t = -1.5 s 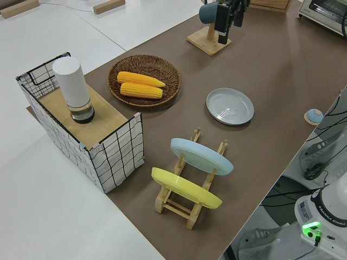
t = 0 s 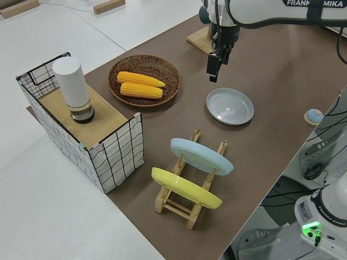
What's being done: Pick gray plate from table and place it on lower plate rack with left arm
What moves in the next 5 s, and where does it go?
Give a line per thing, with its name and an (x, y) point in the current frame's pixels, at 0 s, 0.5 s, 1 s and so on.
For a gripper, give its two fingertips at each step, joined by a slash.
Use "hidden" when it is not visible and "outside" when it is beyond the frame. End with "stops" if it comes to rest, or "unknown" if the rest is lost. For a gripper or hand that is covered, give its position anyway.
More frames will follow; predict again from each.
gray plate: (230, 106) (230, 106) (230, 106) (230, 106) (230, 106) (230, 106) (230, 106) (230, 104) (229, 102) (223, 106) (216, 109)
robot gripper: (213, 81)/(224, 63) (216, 104)/(226, 87) (220, 119)/(228, 103) (222, 124)/(229, 108) (225, 130)/(230, 112) (226, 128)/(229, 118) (226, 123)/(227, 120) (225, 120)/(226, 117) (224, 118)/(226, 115) (218, 114)/(219, 111) (211, 110)/(213, 107)

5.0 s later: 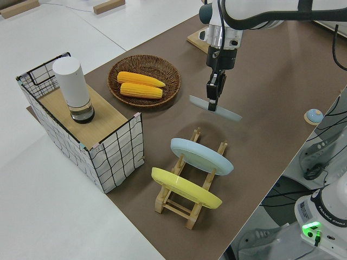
gray plate: (216, 109) (215, 113) (215, 118) (214, 123) (214, 129) (214, 131) stops
robot gripper: (211, 110)/(213, 107) (213, 110)/(214, 108) (214, 110)/(215, 108) (215, 112)/(216, 111) (217, 119)/(218, 118) (219, 117)/(220, 118) (221, 112)/(222, 115) (223, 91)/(228, 85) (225, 69)/(235, 55) (226, 54)/(237, 35) (224, 48)/(236, 28)

